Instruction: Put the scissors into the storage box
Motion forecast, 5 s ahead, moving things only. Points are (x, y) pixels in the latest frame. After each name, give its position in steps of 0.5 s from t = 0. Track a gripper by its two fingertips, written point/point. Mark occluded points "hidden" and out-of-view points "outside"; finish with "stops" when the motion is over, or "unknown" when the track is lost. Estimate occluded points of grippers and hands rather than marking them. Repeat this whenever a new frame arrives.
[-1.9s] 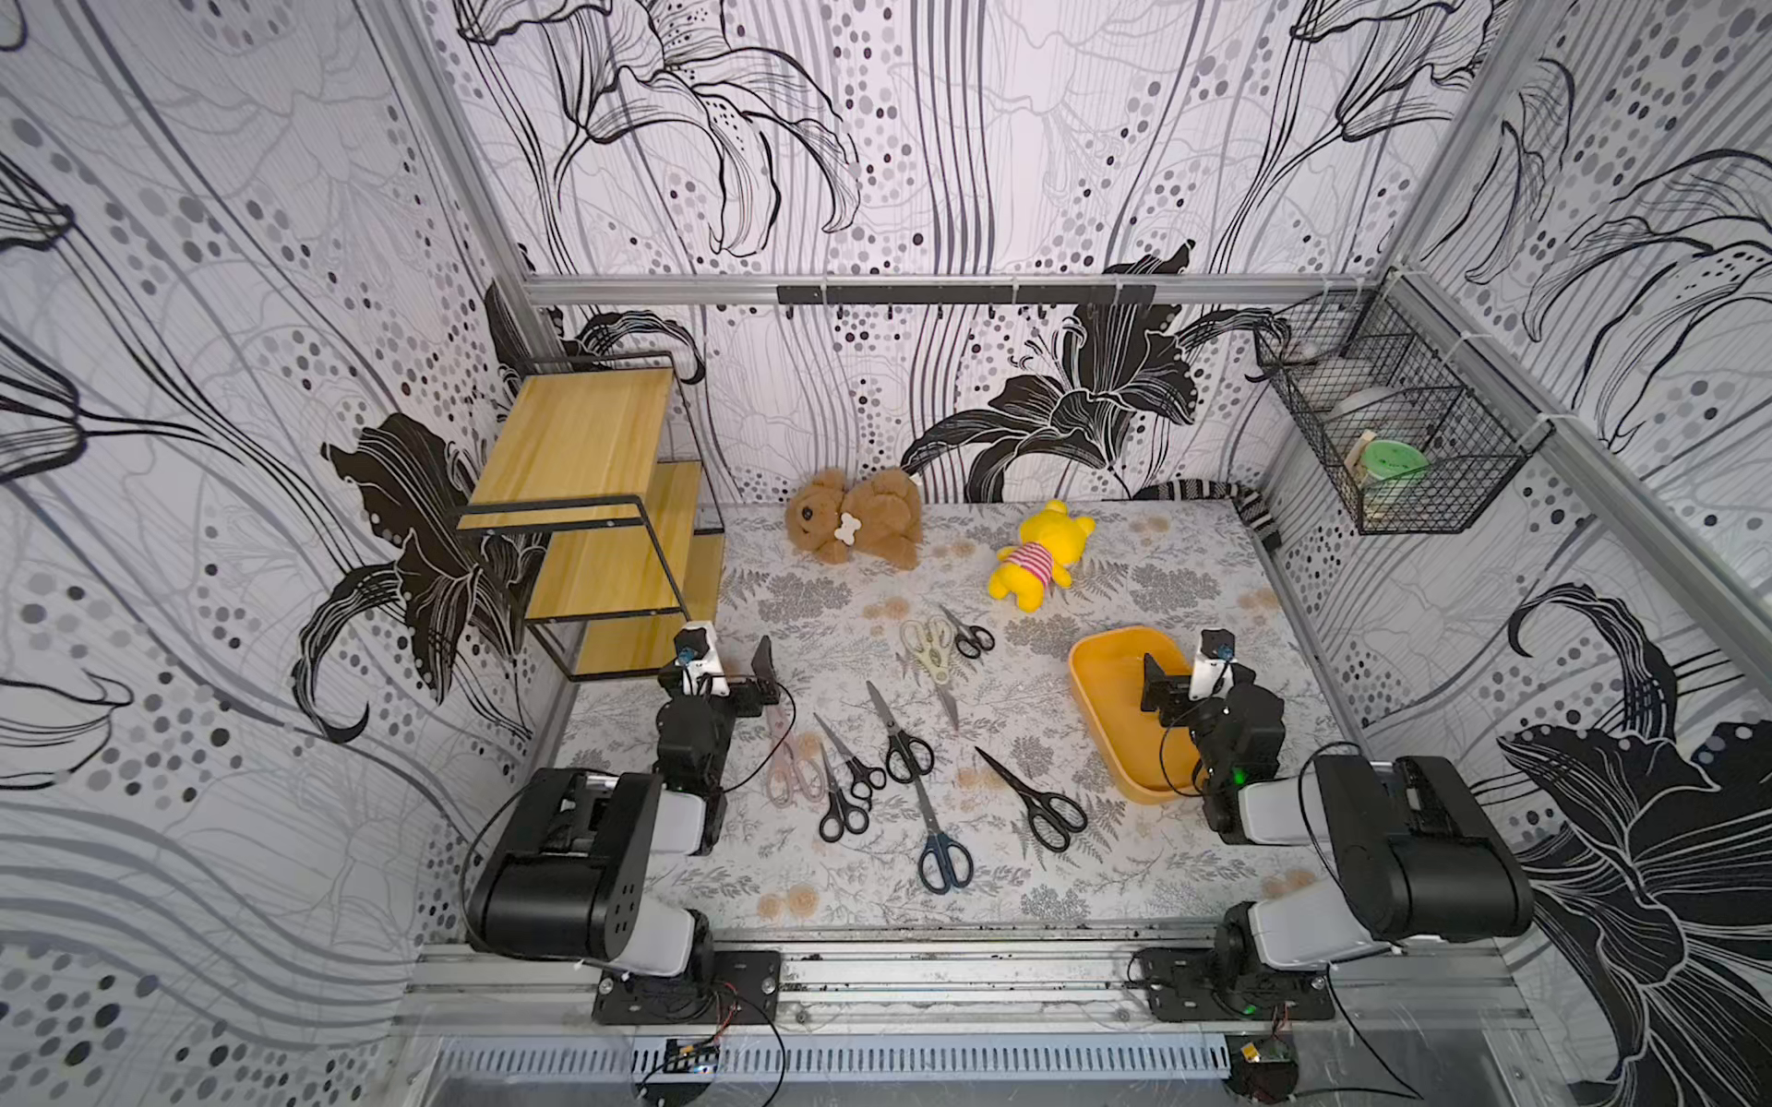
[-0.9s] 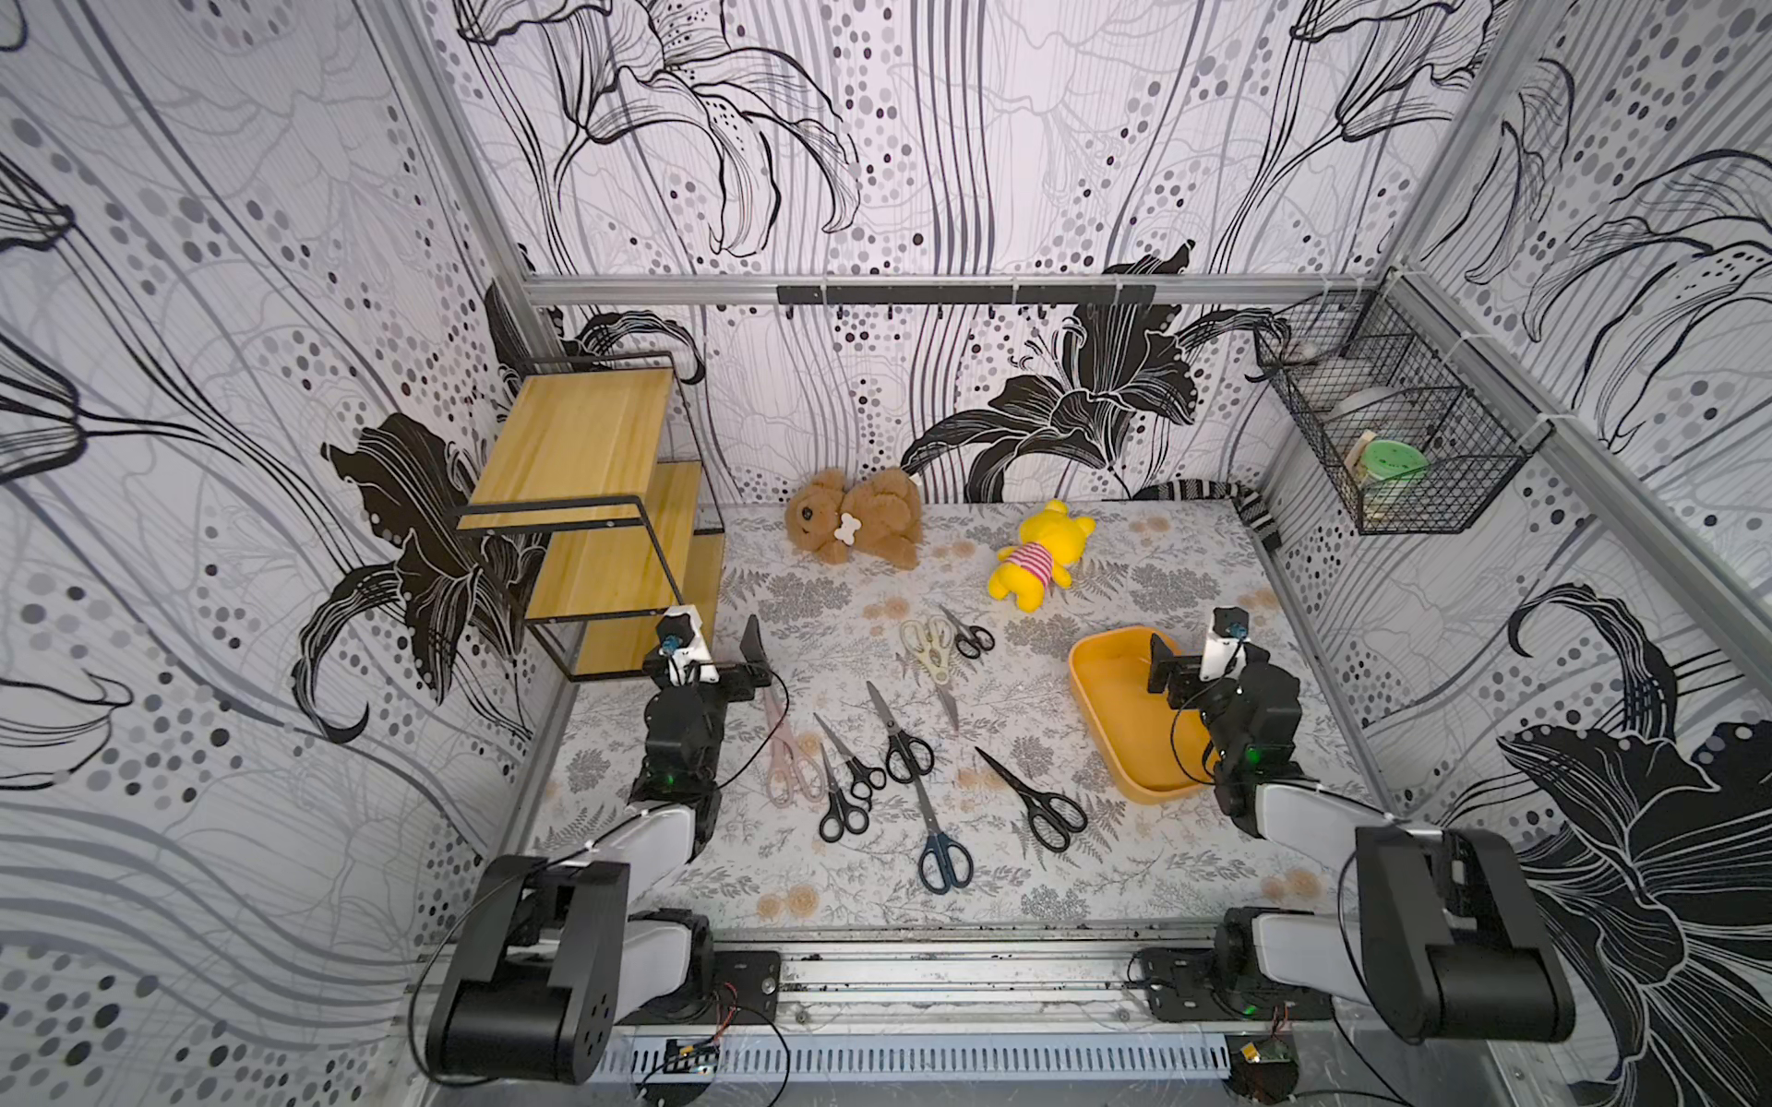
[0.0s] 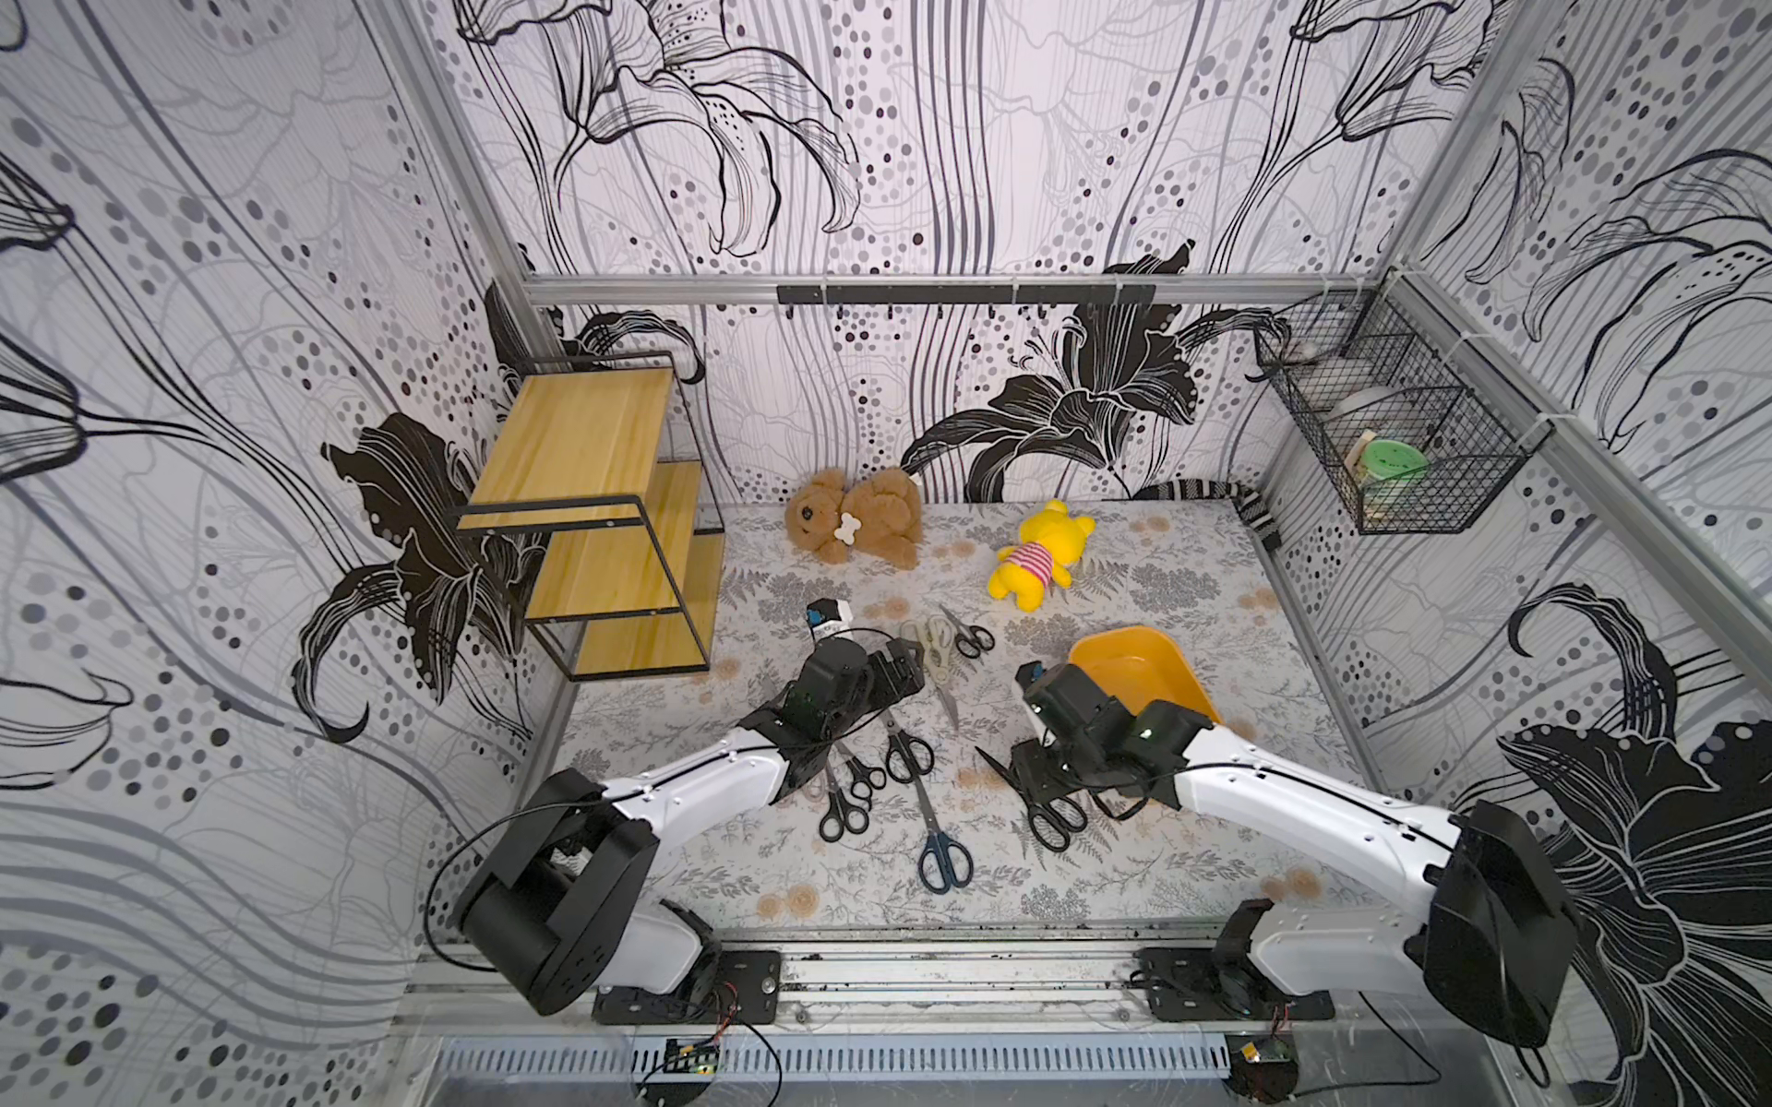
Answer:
large black scissors: (1038, 803) (1038, 803) (1038, 803) (1038, 803) (1023, 754) (1091, 731) (1158, 724) (1137, 747) stops
robot's left gripper: (862, 669)/(916, 646) (849, 692)/(901, 663) (845, 694)/(898, 665) (844, 694)/(898, 666) (843, 694)/(898, 666) (849, 692)/(903, 665) (849, 692)/(904, 666) (849, 693)/(904, 667) (846, 692)/(900, 665) (808, 713)/(850, 672) (787, 713)/(829, 671)
robot's right gripper: (1013, 774)/(1044, 763) (1015, 832)/(1034, 826) (1024, 835)/(1039, 829) (1027, 835)/(1033, 832) (1017, 802)/(1020, 800) (1097, 711)/(1100, 711) (1139, 752)/(1142, 753) (1113, 766)/(1119, 766) (1100, 722)/(1124, 725) (996, 669)/(1019, 668) (912, 735)/(929, 726)

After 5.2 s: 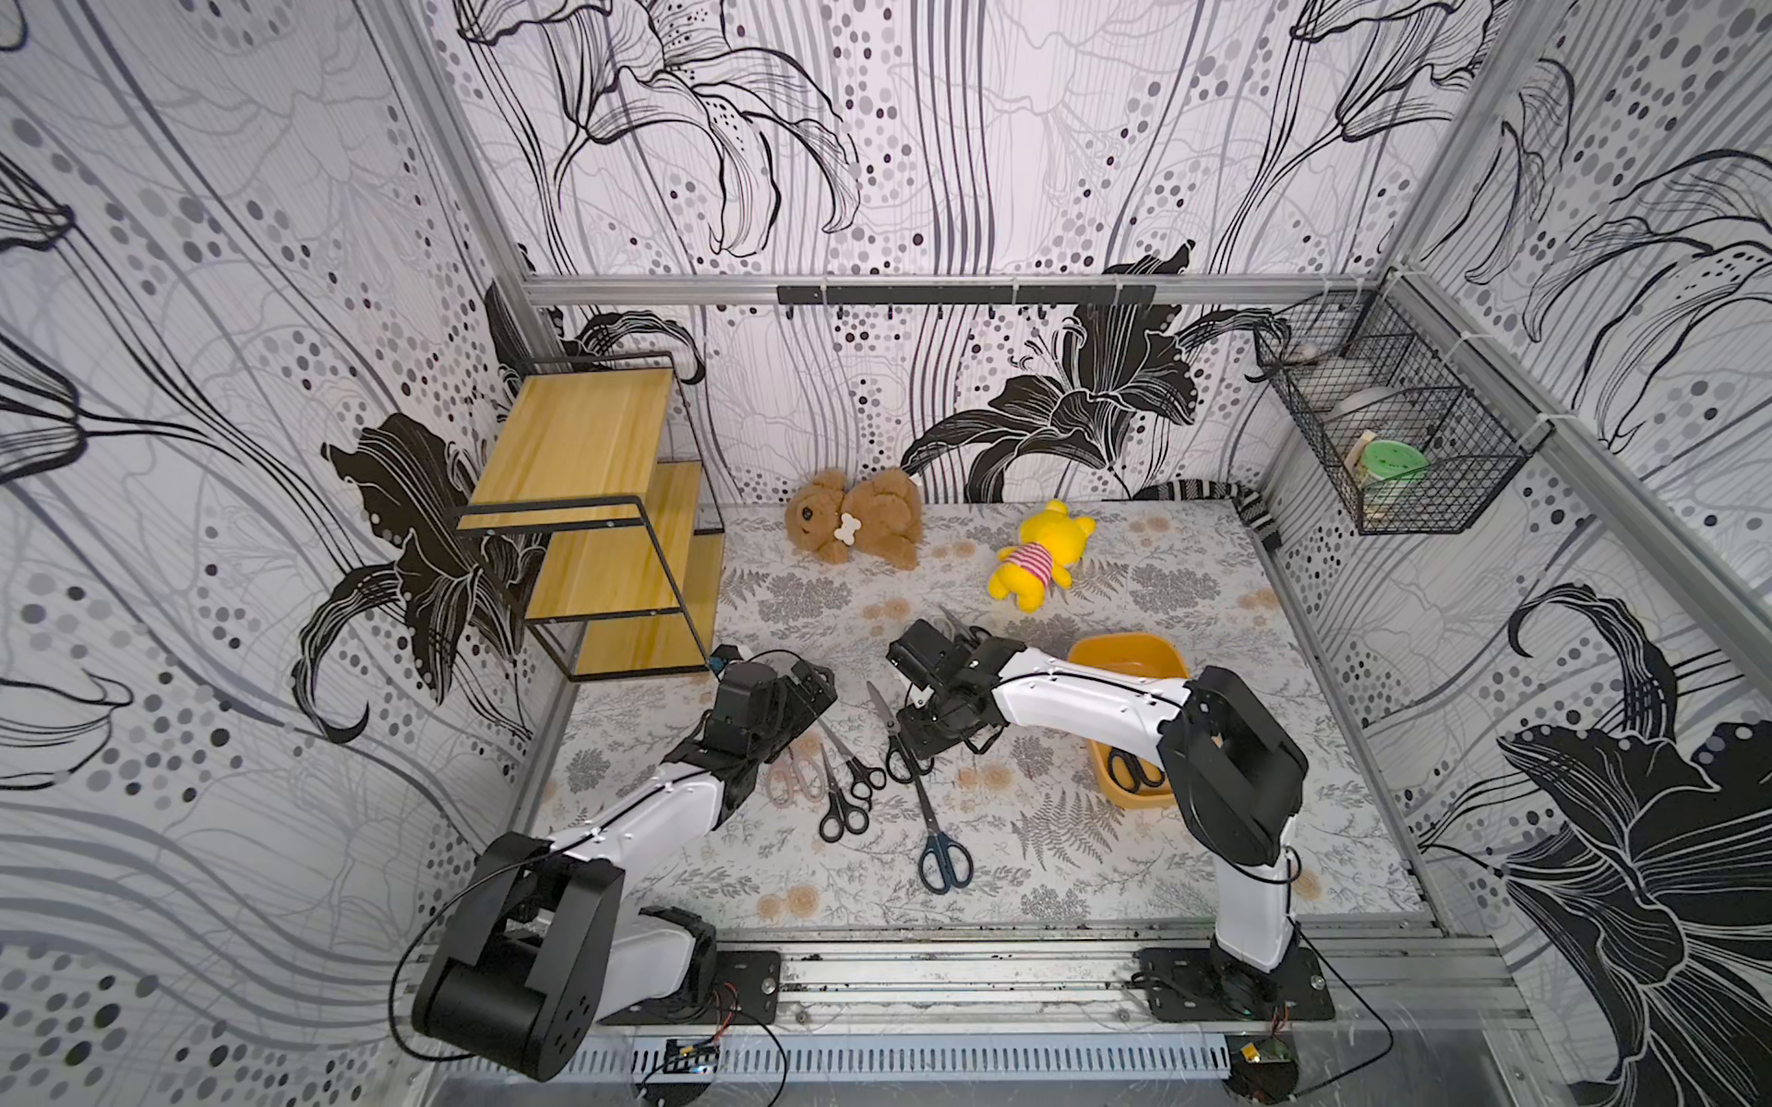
black-handled scissors: (903, 742) (903, 742) (903, 742) (900, 737) (926, 699) (1032, 661) (1117, 691) (1141, 725) (1127, 728) stops
robot's left gripper: (787, 715)/(828, 673) (785, 715)/(828, 673) (784, 714)/(826, 673) (779, 715)/(821, 672) (784, 707)/(825, 665) (821, 690)/(862, 650) (867, 685)/(913, 652) (867, 686)/(913, 653) (857, 693)/(904, 660) (848, 697)/(896, 663) (825, 697)/(870, 658)
robot's right gripper: (913, 742)/(929, 734) (919, 746)/(934, 738) (923, 752)/(936, 745) (929, 748)/(932, 746) (925, 714)/(928, 712) (1060, 675)/(1064, 674) (1144, 714)/(1149, 714) (1140, 760)/(1145, 760) (1127, 753)/(1137, 754) (1118, 715)/(1144, 718) (1029, 721)/(1054, 718)

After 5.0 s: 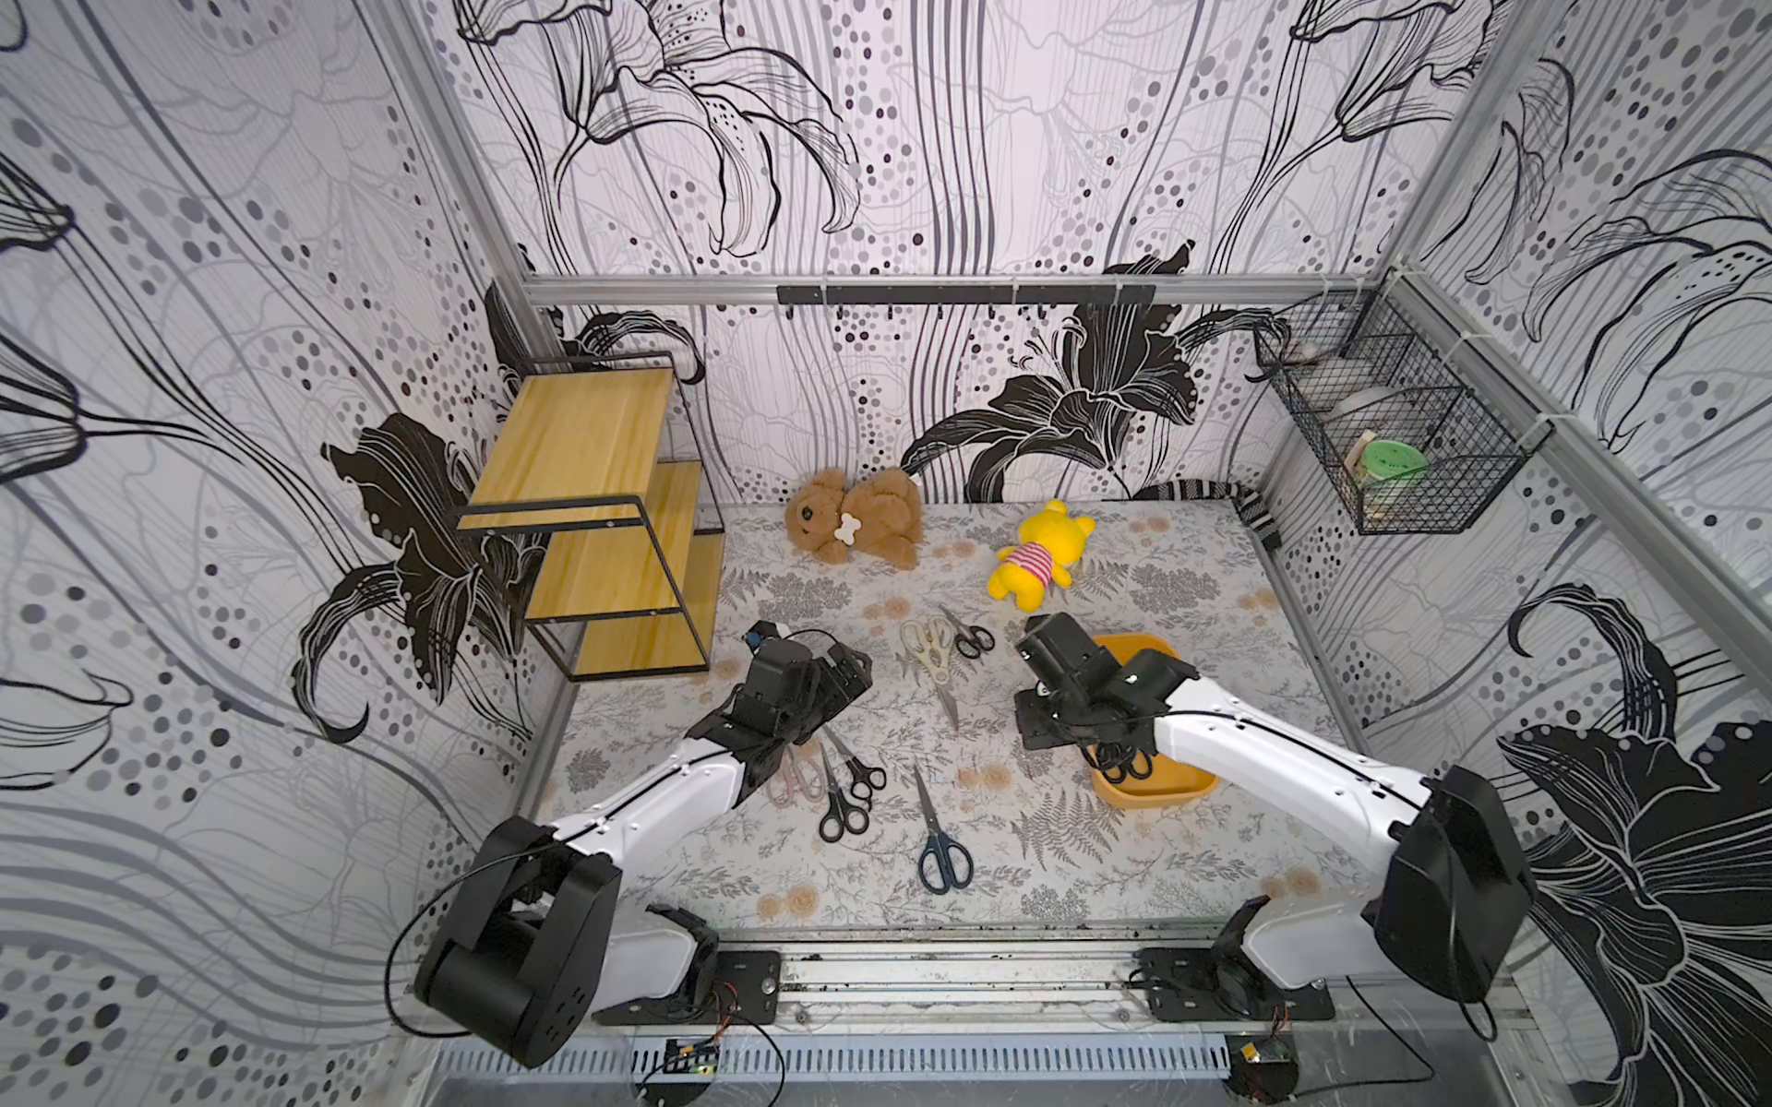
blue-handled scissors: (941, 844) (941, 844) (941, 844) (941, 844) (941, 844) (941, 844) (926, 806) (965, 728) (1052, 672) (1118, 692) (1117, 721)
robot's left gripper: (821, 698)/(866, 659) (782, 714)/(825, 670) (777, 721)/(819, 676) (777, 724)/(818, 678) (775, 722)/(816, 676) (773, 721)/(814, 675) (772, 720)/(813, 674) (786, 702)/(831, 662) (856, 713)/(911, 689) (874, 717)/(932, 697) (868, 720)/(926, 701)
robot's right gripper: (1019, 724)/(1045, 720) (923, 783)/(947, 769) (943, 836)/(965, 822) (959, 851)/(975, 841) (960, 859)/(976, 849) (966, 852)/(969, 850) (948, 824)/(951, 822) (969, 725)/(972, 724) (1086, 686)/(1090, 685) (1139, 706)/(1143, 706) (1136, 750)/(1139, 750)

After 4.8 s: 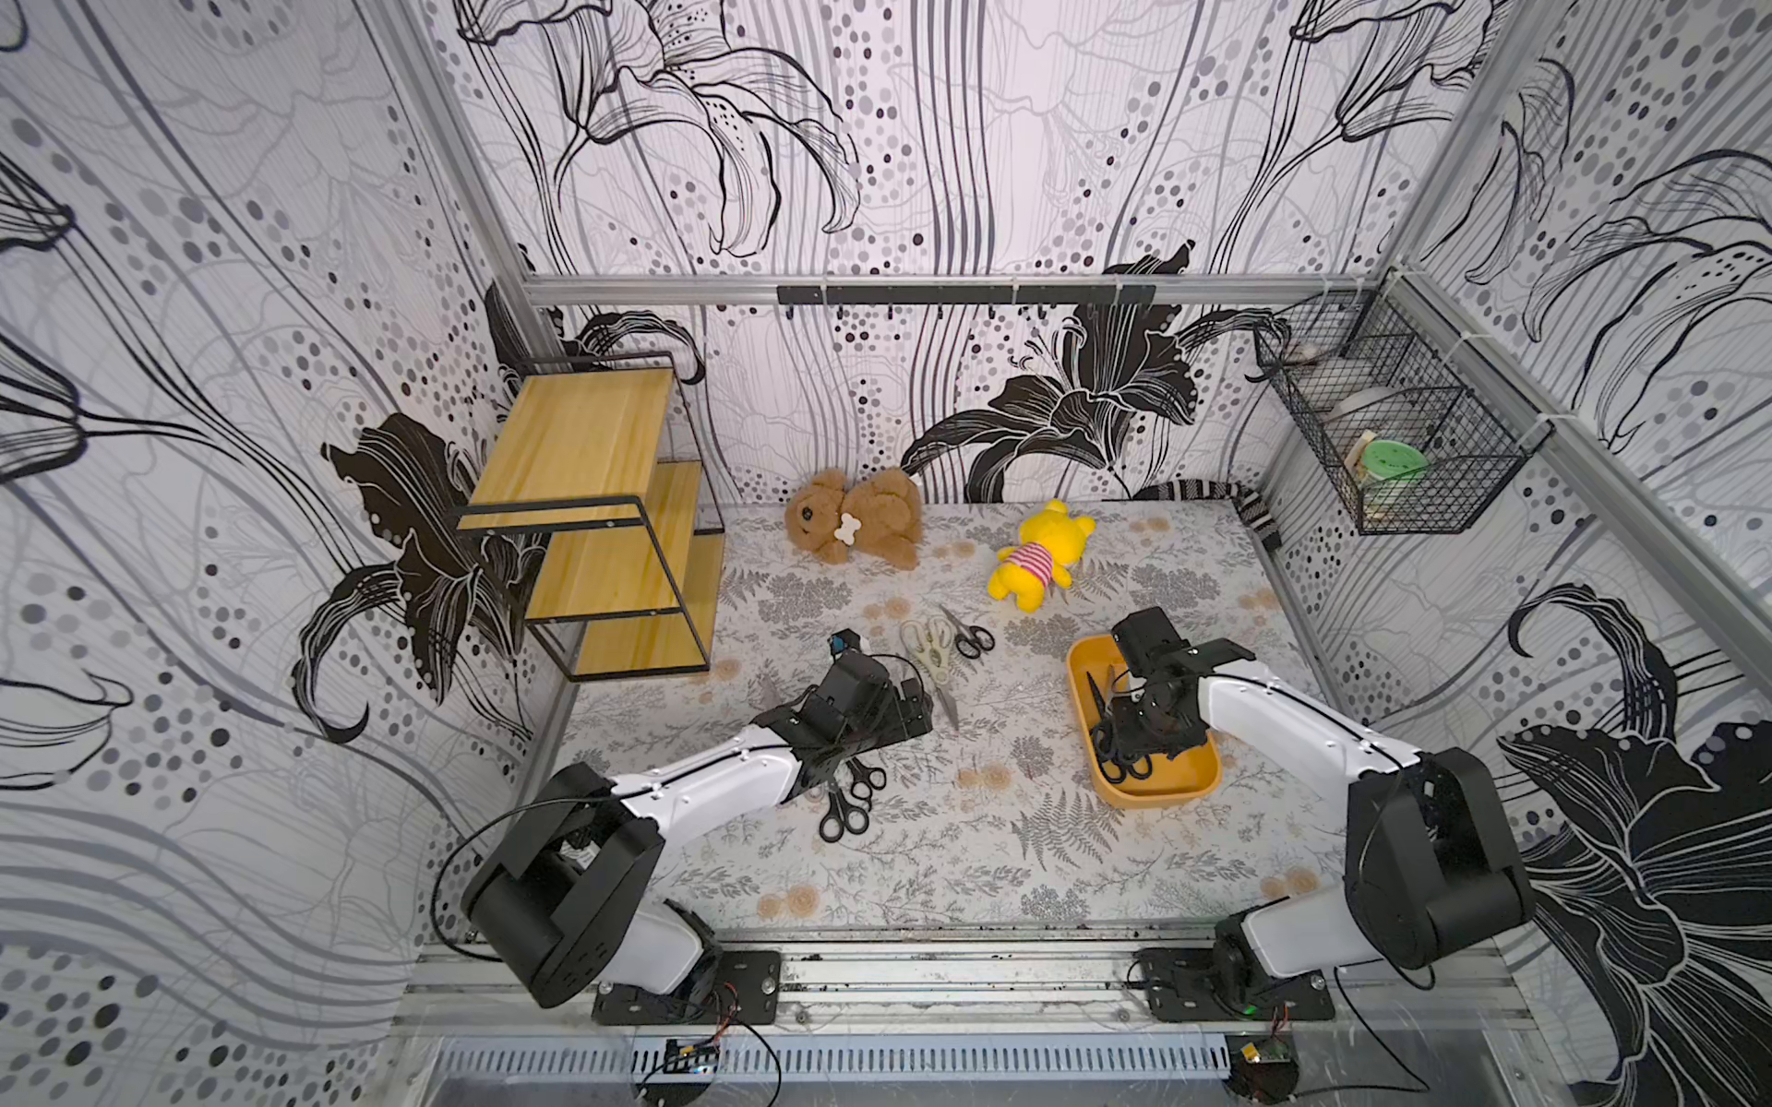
robot's left gripper: (869, 721)/(928, 702) (861, 715)/(921, 695) (837, 702)/(897, 678) (809, 714)/(867, 684) (788, 733)/(841, 696) (787, 732)/(840, 695) (785, 733)/(838, 695) (780, 729)/(834, 693) (777, 728)/(831, 692) (776, 728)/(829, 692) (797, 734)/(849, 700)
robot's right gripper: (1138, 742)/(1142, 742) (1130, 753)/(1135, 753) (1122, 733)/(1142, 733) (1042, 653)/(1063, 652) (955, 638)/(974, 636) (937, 629)/(954, 629) (941, 639)/(954, 639) (943, 642)/(955, 643) (943, 638)/(947, 638) (940, 637)/(942, 637) (964, 616)/(966, 616)

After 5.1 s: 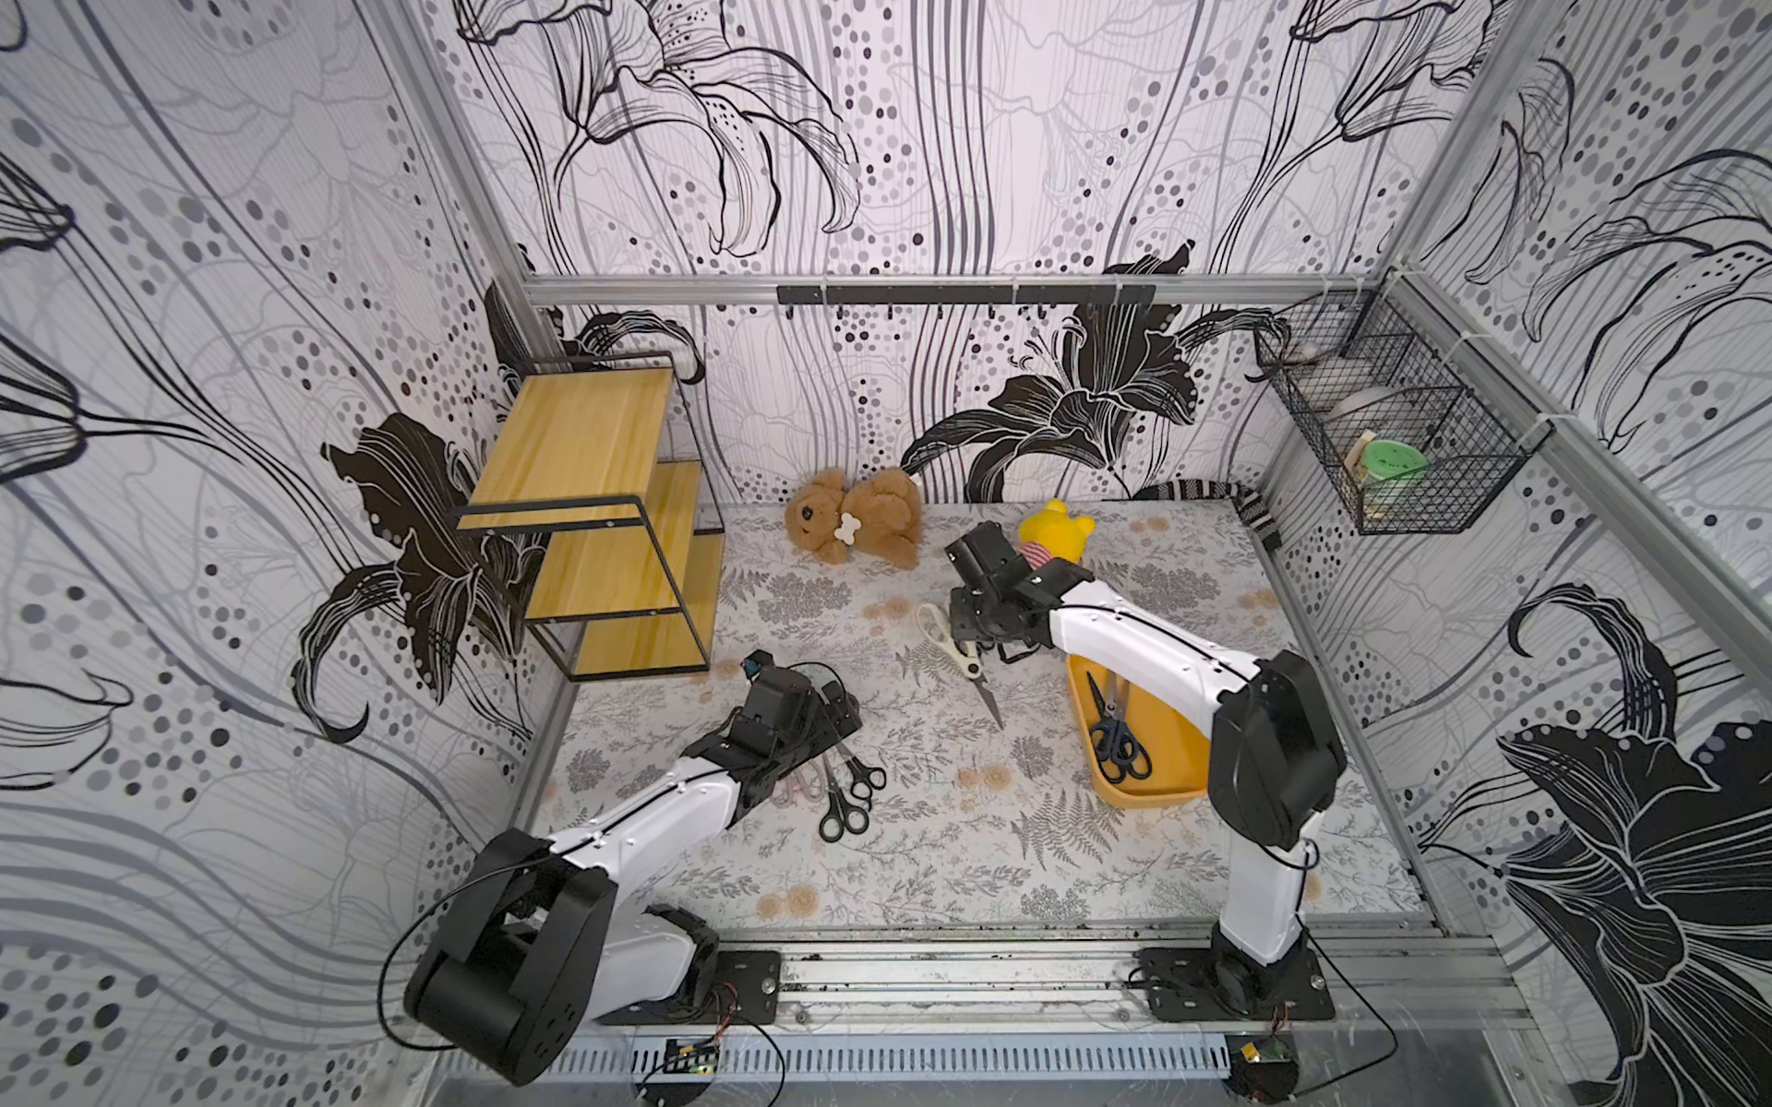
cream-handled scissors: (963, 659) (1080, 714) (1146, 706) (1124, 708) (1135, 708) stops
robot's left gripper: (802, 736)/(854, 702) (856, 712)/(912, 689) (859, 721)/(916, 699) (851, 721)/(909, 699) (849, 722)/(907, 700) (840, 731)/(898, 708) (817, 726)/(875, 701) stops
robot's right gripper: (973, 617)/(975, 617) (1081, 670)/(1083, 670) (1164, 674)/(1167, 675) (1134, 690)/(1136, 690) (1127, 686)/(1145, 689) (1055, 617)/(1074, 619) (971, 622)/(988, 621) (951, 646)/(966, 642) (957, 651)/(972, 647) stops

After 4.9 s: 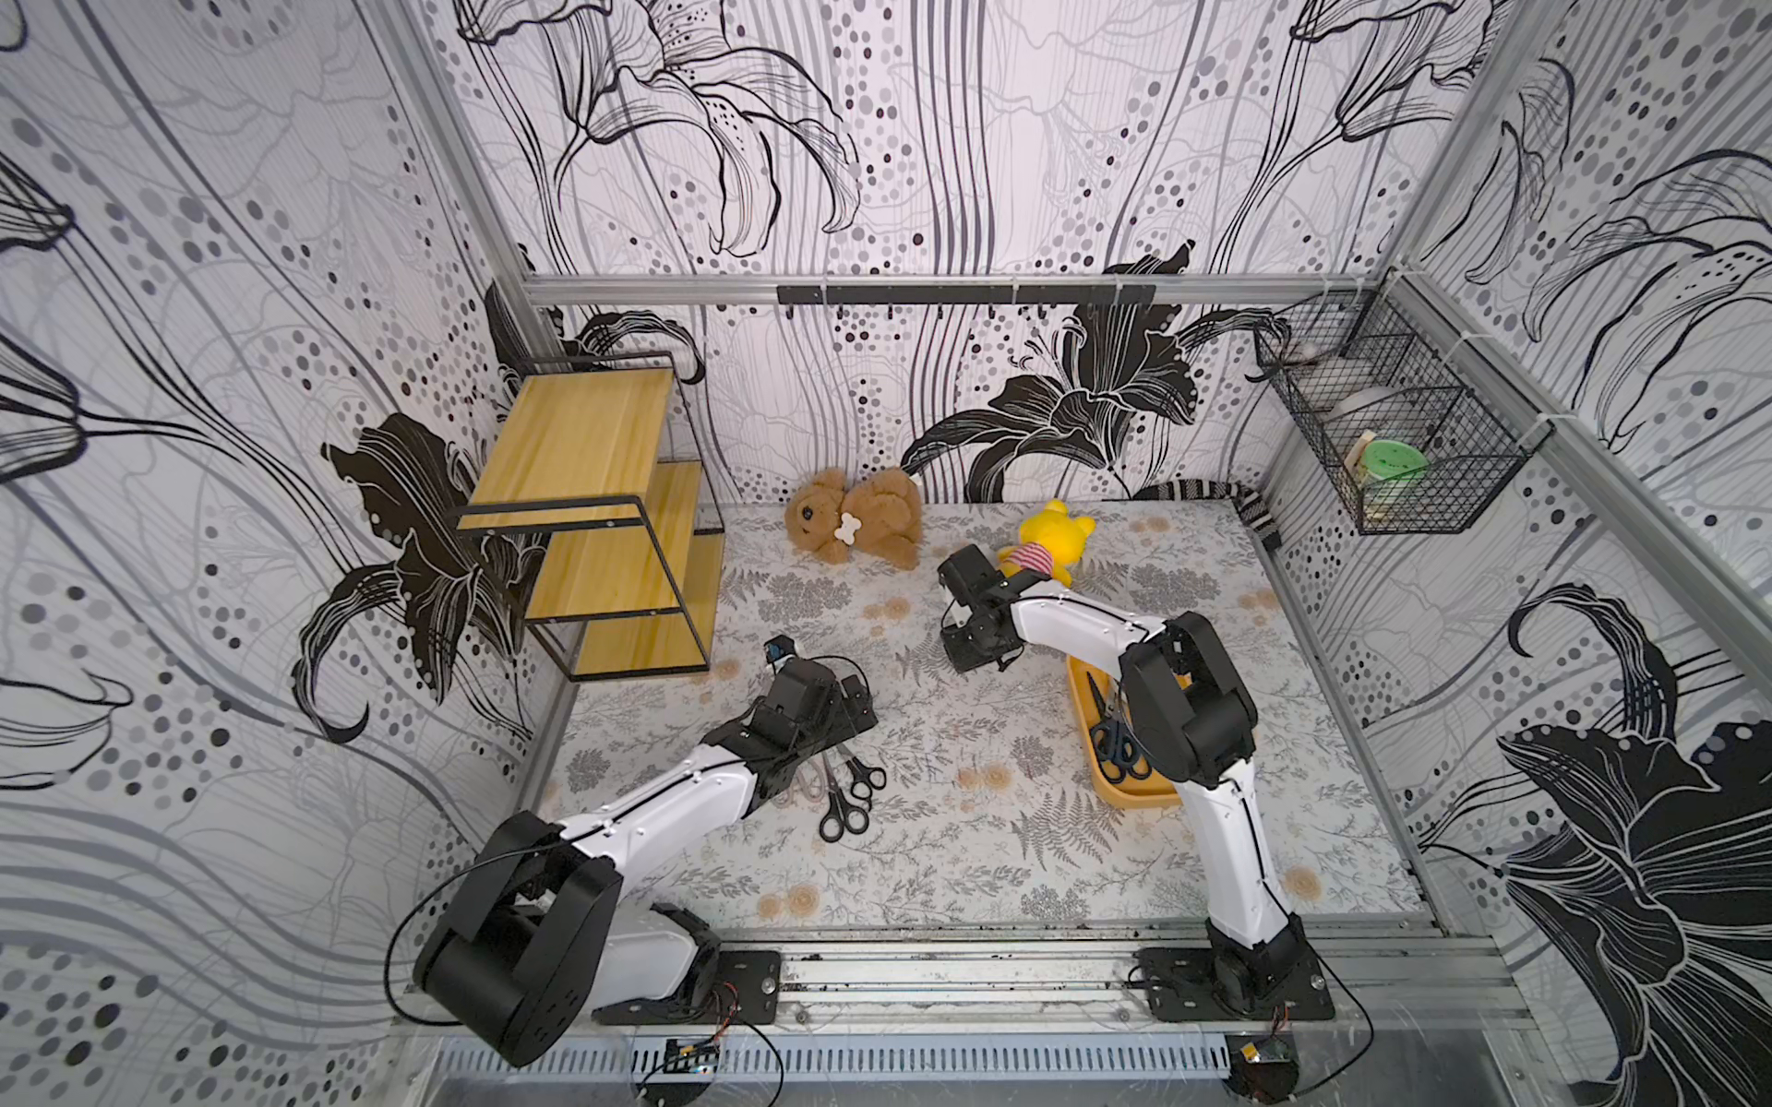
small black scissors: (969, 637) hidden hidden hidden hidden (1141, 750) (1142, 751) (1143, 753) hidden hidden hidden
robot's left gripper: (808, 722)/(866, 695) (804, 718)/(862, 689) (806, 721)/(862, 691) (810, 725)/(866, 695) (817, 718)/(872, 688) (817, 718)/(872, 688) (816, 718)/(871, 687) (772, 742)/(819, 698) (750, 759)/(792, 709) stops
robot's right gripper: (967, 655)/(968, 654) (947, 637)/(948, 637) (993, 631)/(995, 630) (1095, 693)/(1096, 693) (1121, 750)/(1123, 751) (1110, 750)/(1125, 752) (1087, 706)/(1115, 709) (929, 720)/(947, 714) (864, 771)/(877, 766) (878, 773)/(889, 770) (878, 774)/(887, 772)

